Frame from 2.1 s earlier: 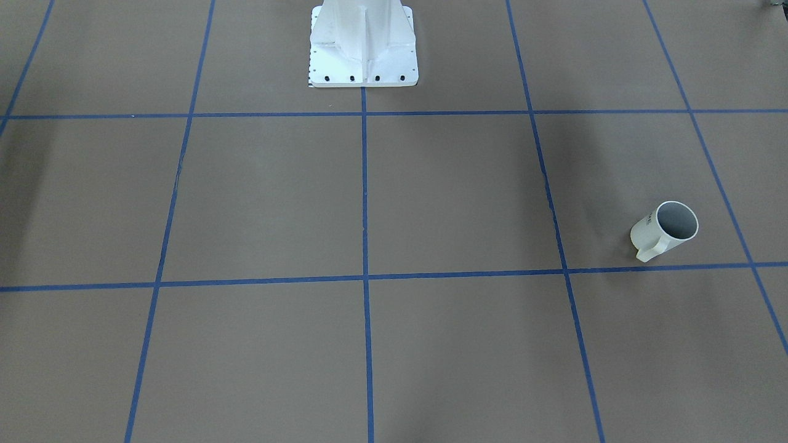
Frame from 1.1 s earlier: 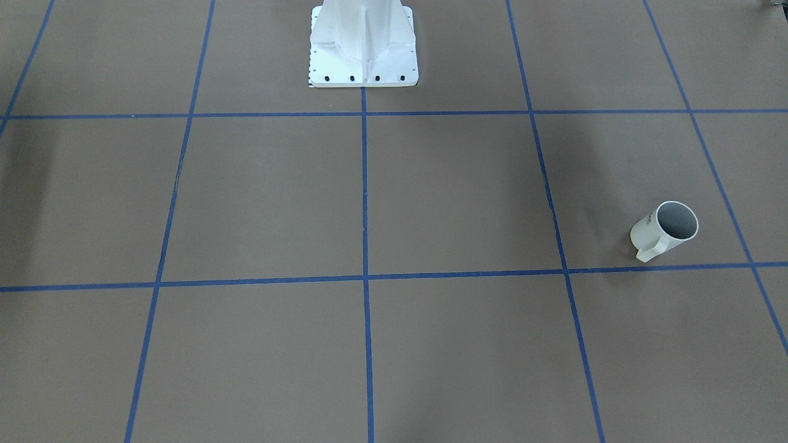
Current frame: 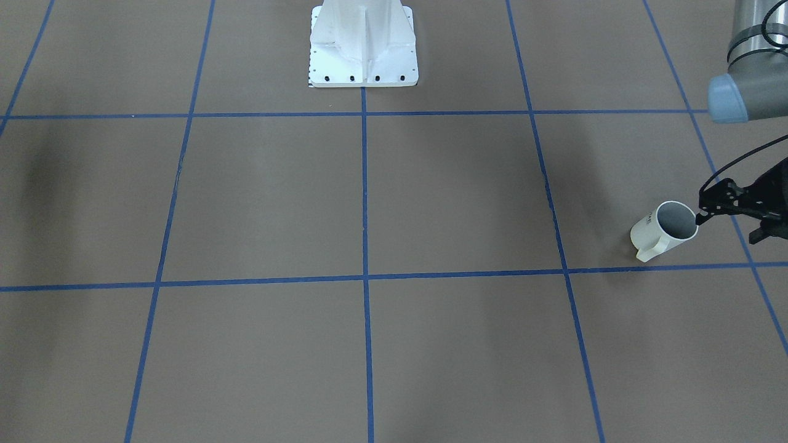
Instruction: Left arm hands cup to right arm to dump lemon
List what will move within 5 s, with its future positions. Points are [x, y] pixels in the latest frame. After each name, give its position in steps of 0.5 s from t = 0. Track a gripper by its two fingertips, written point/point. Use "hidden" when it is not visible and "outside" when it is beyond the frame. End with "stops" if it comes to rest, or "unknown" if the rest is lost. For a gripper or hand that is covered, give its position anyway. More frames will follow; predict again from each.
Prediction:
white mug: [662, 230] [662, 230] [662, 230] [661, 231] [659, 232] [660, 233] [642, 236] [605, 244] [567, 252] [510, 251] [446, 247]
robot's left gripper: [748, 239]/[699, 221] [722, 238]/[676, 221] [721, 239]/[677, 223] [709, 241]/[669, 226] [699, 243]/[669, 232] [680, 238]/[678, 238] [697, 236]/[695, 235] [682, 237]/[680, 237] [617, 240]/[616, 241] [531, 241]/[529, 242] [471, 238]/[469, 239]
robot's right gripper: outside outside outside outside outside outside outside [91, 262]/[19, 298] [253, 250]/[196, 281] [337, 219]/[286, 243] [361, 205]/[312, 225]

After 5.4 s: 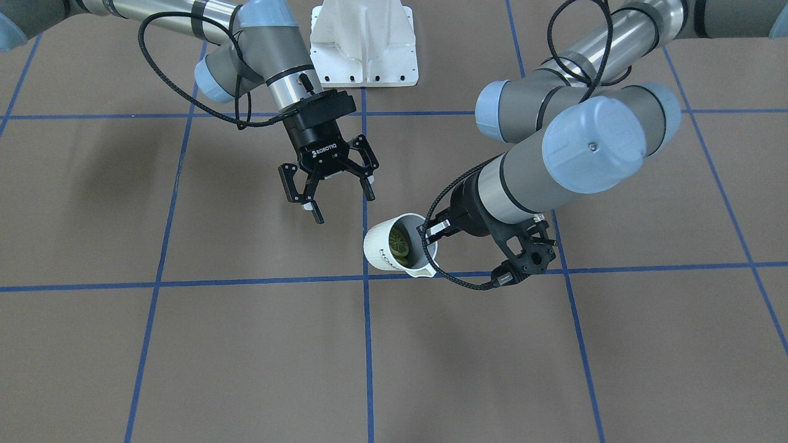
white mug: [400, 245] [379, 234] [364, 225] [360, 218] [356, 212] [354, 208] [353, 205] [351, 204] [350, 203] [322, 204] [191, 214]
yellow-green lemon slices: [398, 242] [378, 233] [363, 224] [357, 216] [353, 211] [352, 207] [350, 204] [348, 203] [346, 202] [319, 203] [192, 215]
robot's left gripper: [430, 233]/[428, 234] [406, 225]/[404, 226] [392, 216]/[390, 216] [388, 208]/[386, 209] [385, 204]/[382, 205] [384, 202]/[382, 202] [382, 197]/[380, 197] [380, 192]/[377, 192] [387, 186]/[374, 188] [419, 179]/[373, 187] [452, 192]/[408, 204]
robot's right gripper: [366, 201]/[319, 222] [370, 199]/[323, 220] [369, 200]/[323, 220] [369, 200]/[323, 221] [369, 200]/[323, 221] [369, 200]/[323, 221] [369, 200]/[323, 220] [369, 201]/[324, 221] [369, 201]/[328, 220] [353, 209]/[311, 227] [255, 242]/[204, 255]

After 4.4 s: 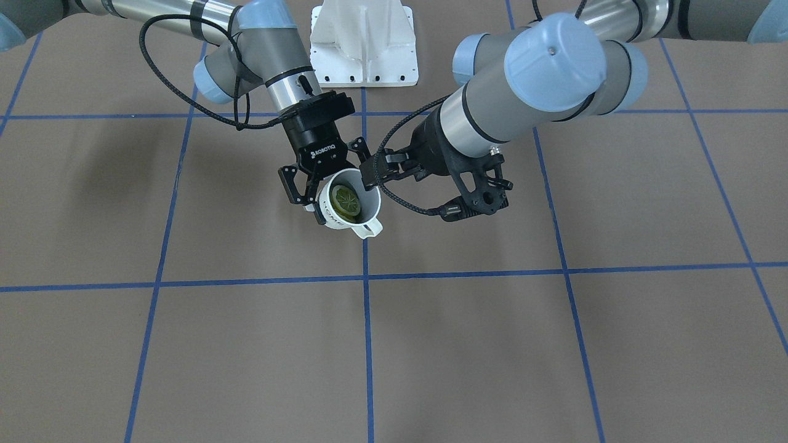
white mug: [348, 202] [218, 212] [88, 222] hidden hidden hidden hidden hidden hidden hidden hidden
yellow-green lemon slices: [345, 201] [218, 212] [91, 224] hidden hidden hidden hidden hidden hidden hidden hidden
robot's left gripper: [408, 177]/[369, 183] [449, 191]/[404, 203] [462, 195]/[418, 207] [530, 212]/[488, 215] [572, 208]/[530, 207] [575, 207]/[532, 206] [575, 205]/[532, 203] [578, 202]/[535, 201] stops
robot's right gripper: [361, 205]/[319, 224] [278, 240]/[229, 253] [129, 232]/[72, 245] [11, 202]/outside outside outside outside outside outside outside outside

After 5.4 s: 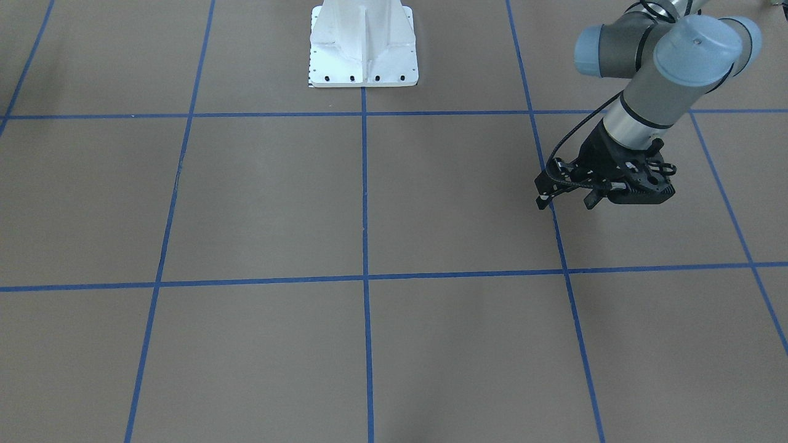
white mug: hidden hidden hidden hidden hidden hidden hidden hidden [5, 326] [146, 316] [214, 287]
robot's left gripper: [583, 206]/[540, 205] [581, 207]/[537, 206] [580, 207]/[536, 206] [580, 206]/[536, 206] [580, 206]/[536, 205] [580, 205]/[536, 204] [578, 203]/[534, 202] [578, 202]/[534, 201] [577, 201]/[533, 200] [567, 198]/[525, 198] [525, 189]/[485, 194]
robot's right gripper: outside outside outside outside outside outside outside outside [0, 319]/outside [205, 310]/[148, 330] [292, 279]/[245, 294]

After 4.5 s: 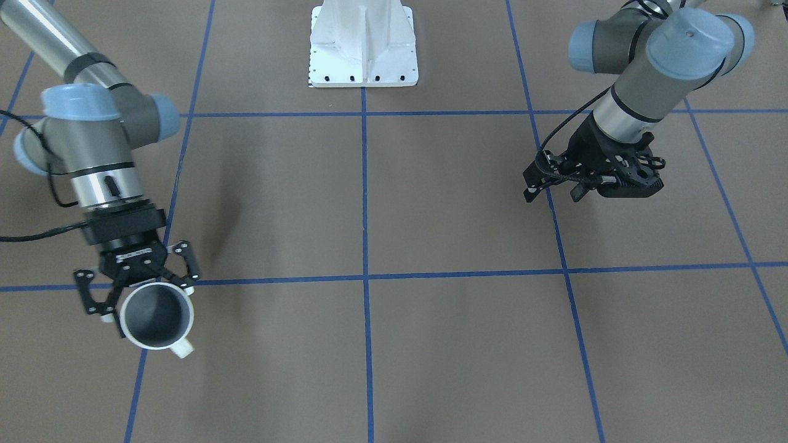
white mug: [156, 315] [218, 285] [280, 255] [342, 225] [350, 217] [356, 209] [359, 205] [360, 203] stops
robot's left gripper: [566, 198]/[523, 198] [521, 188]/[481, 193] [465, 177]/[429, 183] [449, 181]/[413, 187] [436, 190]/[398, 197] [428, 199]/[393, 206] [415, 192]/[381, 197] [406, 189]/[378, 193] [401, 192]/[381, 195] [396, 190]/[377, 192] [386, 191]/[383, 191]
robot's right gripper: [214, 307]/[158, 327] [297, 277]/[250, 291] [339, 246]/[296, 255] [356, 231]/[314, 236] [362, 223]/[322, 227] [366, 219]/[327, 221] [367, 218]/[328, 221] [368, 216]/[329, 219] stops

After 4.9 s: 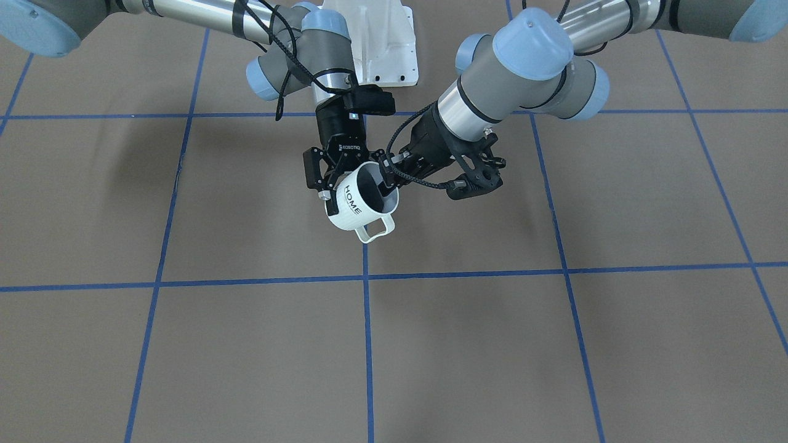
white mug: [362, 199] [382, 210] [407, 220] [491, 239] [575, 257] [657, 271] [689, 212] [672, 201] [652, 192] [642, 187] [642, 187]
robot's left gripper: [386, 191]/[382, 192] [390, 189]/[388, 189] [426, 211]/[424, 211] [515, 262]/[513, 263] [613, 291]/[611, 292] [683, 260]/[681, 261] [715, 203]/[713, 203] [676, 185]/[674, 185] [663, 179]/[659, 180] [680, 169]/[642, 174] [746, 178]/[696, 178]
robot's right gripper: [370, 211]/[332, 214] [370, 209]/[327, 212] [371, 207]/[327, 211] [366, 221]/[316, 233] [294, 269]/[235, 296] [174, 271]/[113, 305] [60, 230]/[1, 259] [26, 202]/outside [14, 198]/outside outside outside

